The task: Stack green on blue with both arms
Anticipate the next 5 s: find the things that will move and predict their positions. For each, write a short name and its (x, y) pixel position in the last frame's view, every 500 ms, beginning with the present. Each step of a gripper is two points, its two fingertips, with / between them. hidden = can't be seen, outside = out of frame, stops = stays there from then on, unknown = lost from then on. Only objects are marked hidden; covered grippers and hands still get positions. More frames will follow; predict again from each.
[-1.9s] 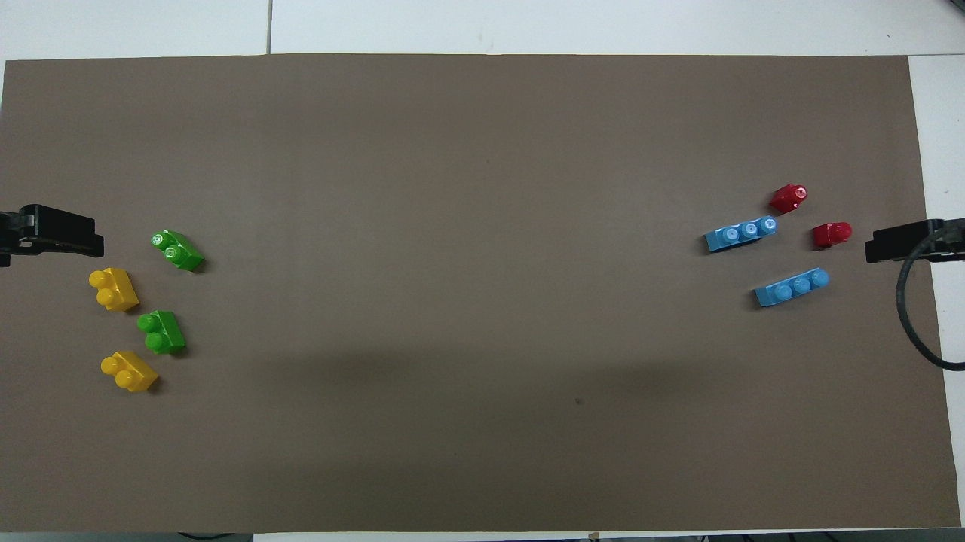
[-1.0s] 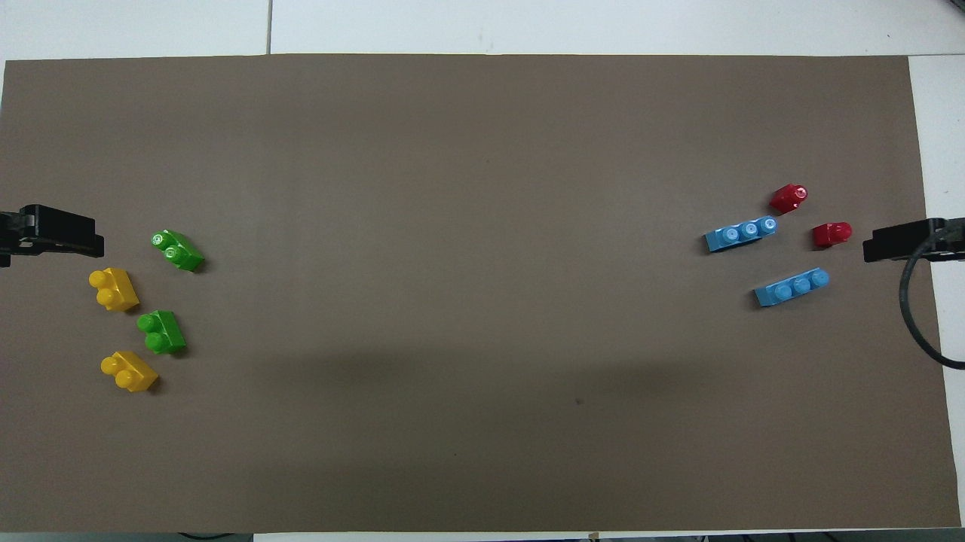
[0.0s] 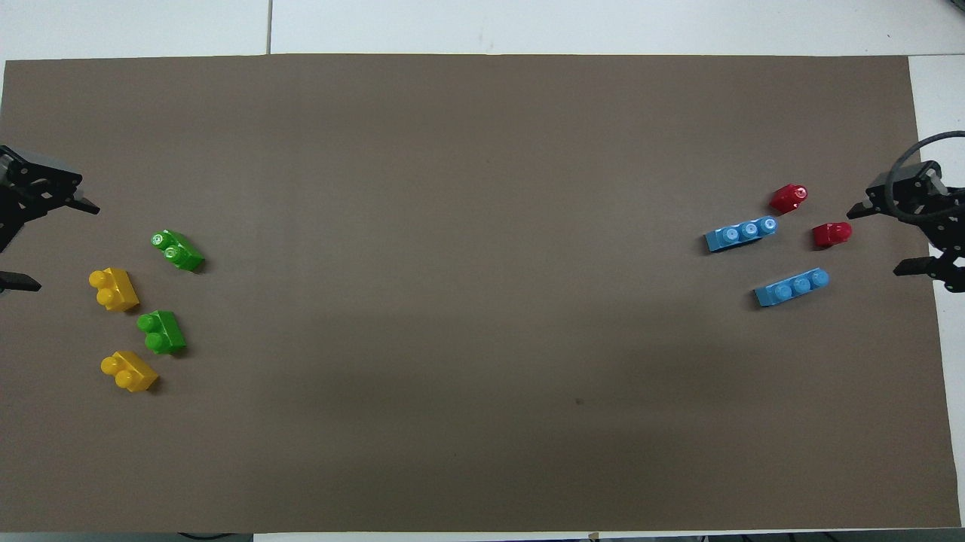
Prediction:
robot's left gripper: (82, 206)/(30, 279) (82, 202)/(44, 281) (85, 217)/(56, 293) (121, 224)/(92, 291) (147, 215)/(117, 273) (149, 209)/(117, 260) (159, 208)/(128, 255) (172, 206)/(140, 250) (178, 207)/(147, 250) stops
robot's right gripper: (897, 265)/(854, 212) (854, 270)/(825, 212) (833, 250)/(807, 197) (810, 247)/(784, 197) (799, 254)/(775, 207) (789, 255)/(767, 209) (784, 249)/(763, 202) (778, 246)/(757, 202) (773, 248)/(754, 204) (762, 246)/(748, 209) (746, 234)/(739, 217)

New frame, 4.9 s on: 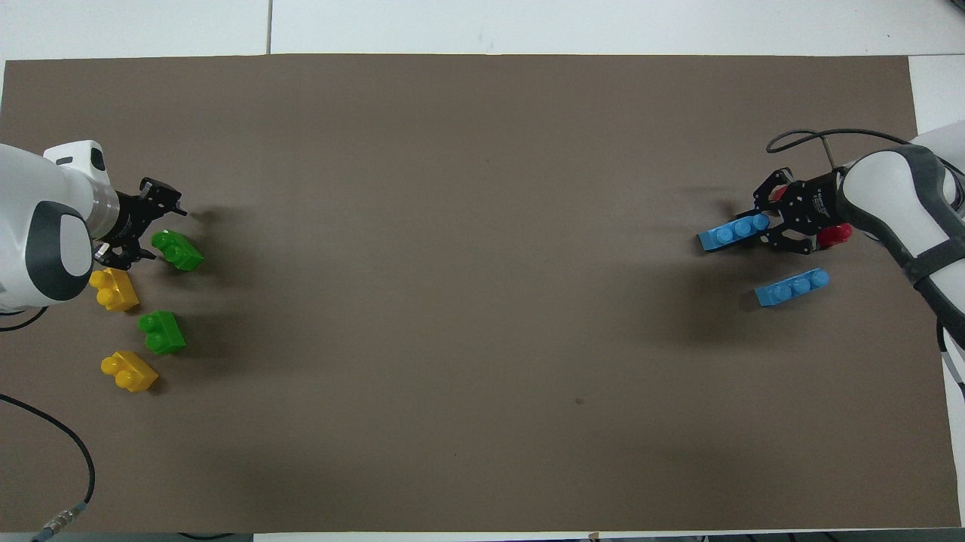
green two-stud brick: (176, 250) (176, 250) (180, 248) (182, 246) (199, 242) (257, 232) (347, 237) (425, 243) (446, 244) (457, 249) (460, 251)
long blue brick: (734, 232) (697, 213) (629, 198) (552, 196) (496, 213) (490, 222) (487, 230) (477, 242) (473, 250) stops
robot's left gripper: (177, 211)/(149, 251) (184, 216)/(155, 255) (182, 221)/(160, 252) (178, 229)/(166, 245) (176, 227)/(164, 243) (208, 211)/(200, 231) (339, 223)/(335, 245) (408, 229)/(408, 252) (428, 232)/(430, 254) (437, 237)/(438, 258) (441, 242)/(442, 262)
robot's right gripper: (748, 234)/(741, 217) (715, 218)/(708, 200) (648, 196)/(644, 175) (558, 204)/(557, 182) (508, 231)/(510, 211) (504, 238)/(506, 218) (505, 242)/(508, 222) (493, 250)/(495, 231) (486, 260)/(487, 241) stops

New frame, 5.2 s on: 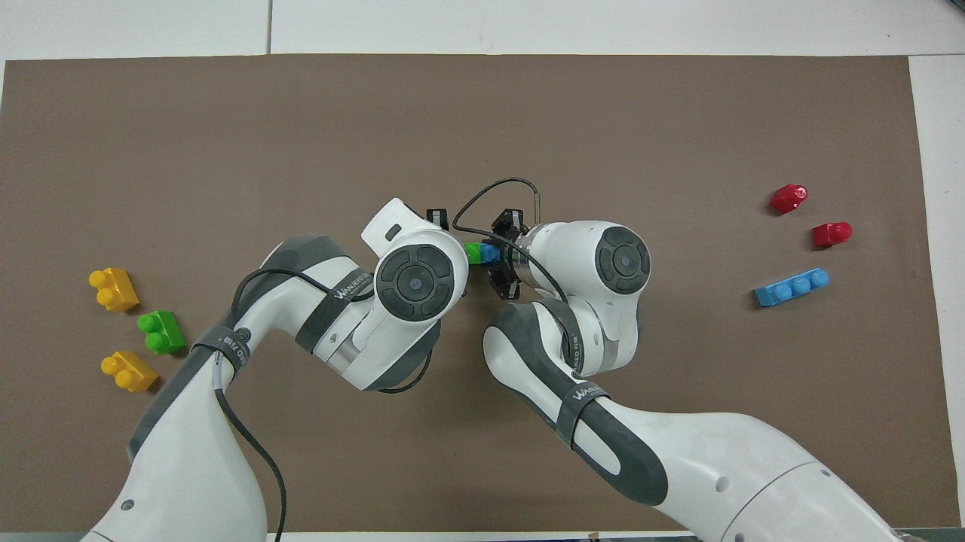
robot's left gripper: (441, 240)/(442, 260) (441, 239)/(442, 259) (424, 217)/(427, 268) (389, 204)/(383, 261) (352, 203)/(330, 257) (309, 208)/(270, 253) (234, 220)/(176, 252) (135, 245)/(60, 257) (114, 256)/(31, 268) (125, 269)/(43, 280) (125, 264)/(44, 275)
robot's right gripper: (487, 261)/(488, 242) (487, 261)/(488, 242) (487, 261)/(488, 242) (489, 273)/(490, 239) (488, 272)/(490, 234) (506, 265)/(508, 223) (542, 263)/(537, 220) (581, 263)/(561, 223) (666, 250)/(632, 218) (742, 241)/(697, 221) (826, 245)/(756, 230)

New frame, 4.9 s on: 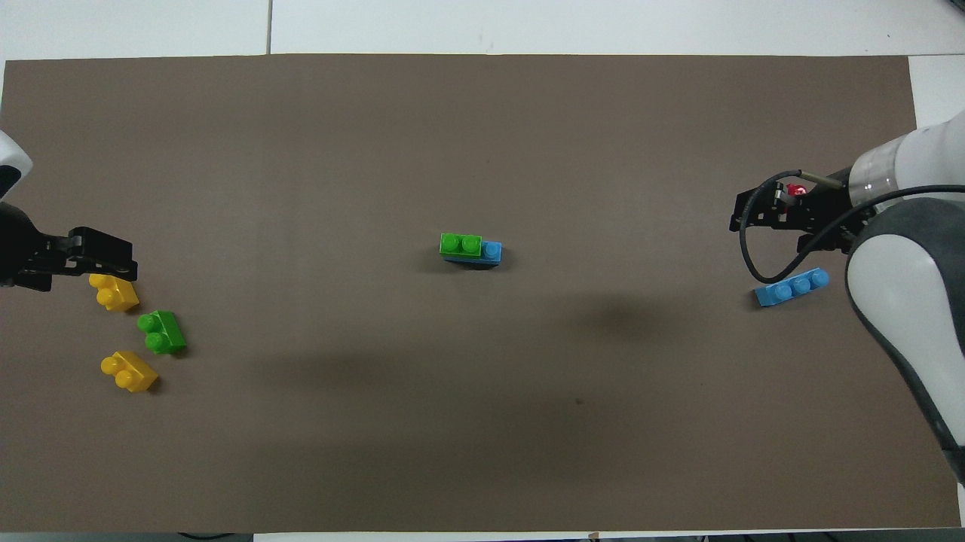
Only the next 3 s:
robot's left gripper: (127, 270)/(46, 281) (124, 252)/(42, 263) (122, 250)/(41, 261) (124, 249)/(45, 261) (123, 241)/(43, 253) stops
robot's right gripper: (799, 243)/(736, 223) (889, 254)/(806, 247) (908, 257)/(824, 251) (924, 257)/(839, 249) (922, 255)/(837, 247) (925, 255)/(840, 247) (934, 254)/(847, 247)

